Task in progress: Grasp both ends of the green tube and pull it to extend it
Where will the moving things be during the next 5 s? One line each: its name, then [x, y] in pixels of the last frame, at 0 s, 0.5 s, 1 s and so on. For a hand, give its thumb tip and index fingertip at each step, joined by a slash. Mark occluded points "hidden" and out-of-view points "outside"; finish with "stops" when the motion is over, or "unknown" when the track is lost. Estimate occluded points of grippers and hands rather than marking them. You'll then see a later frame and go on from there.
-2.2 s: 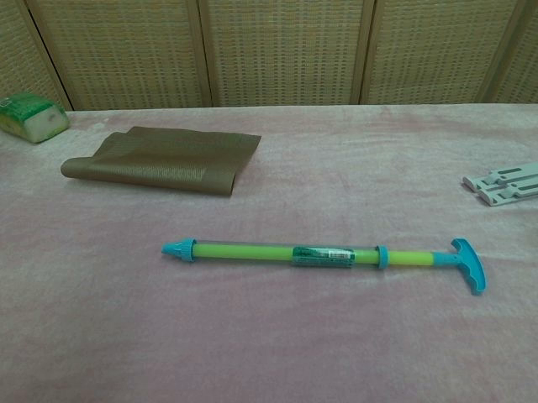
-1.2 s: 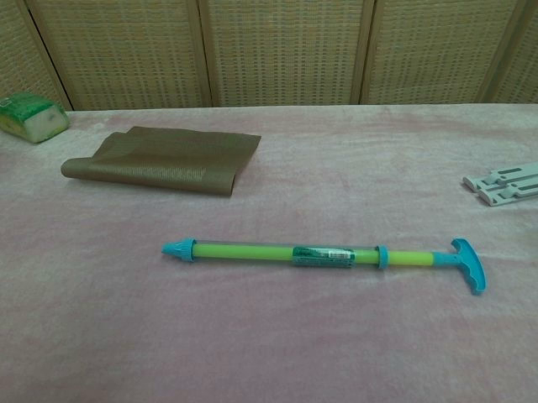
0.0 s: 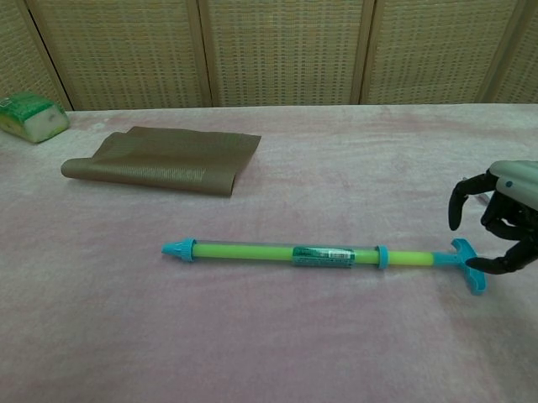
green and blue water squirter tube: [326, 256] [326, 256] [326, 256] [324, 247] [318, 248] [314, 239] [316, 212] [320, 180] [320, 158] [321, 149] [324, 146]
left robot hand: outside outside outside outside outside outside outside outside [66, 170]/[87, 132] [134, 163]/[151, 133] [160, 160]/[175, 134]
right robot hand: [467, 263]/[454, 228] [443, 271]/[428, 240] [437, 275]/[425, 247] [431, 265]/[425, 245] [427, 249]/[421, 232] [424, 226]/[418, 210] [423, 197]/[417, 182] [423, 167]/[417, 152] [423, 149]/[418, 134] [426, 145]/[421, 130] [431, 144]/[426, 128]

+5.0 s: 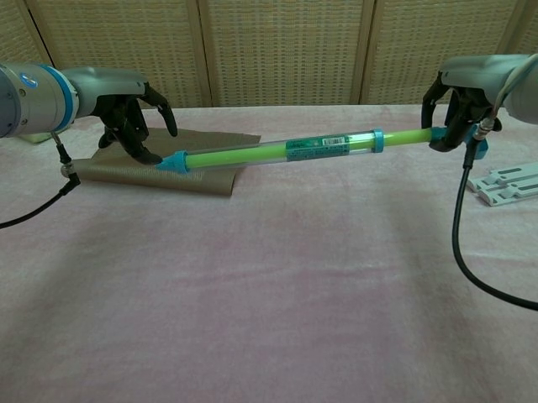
green and blue water squirter tube: [324, 146] [325, 143] [323, 143] [327, 141] [331, 142] [319, 143] [302, 146] [298, 143] [315, 174] [323, 209] [324, 216]
left robot hand: [160, 160]/[175, 134] [178, 161]/[191, 138] [185, 161]/[195, 142] [181, 157]/[190, 139] [161, 160]/[170, 144] [119, 164]/[129, 149] [74, 166]/[87, 151] [54, 165]/[67, 150] [45, 181]/[76, 136] [28, 192]/[72, 112] outside
right robot hand: [431, 144]/[426, 128] [433, 144]/[428, 128] [433, 146]/[428, 130] [438, 147]/[435, 131] [460, 147]/[457, 131] [484, 146]/[480, 129] [504, 146]/[501, 129] [521, 143]/[518, 126] [535, 166]/[528, 142] [536, 179]/[532, 127] outside

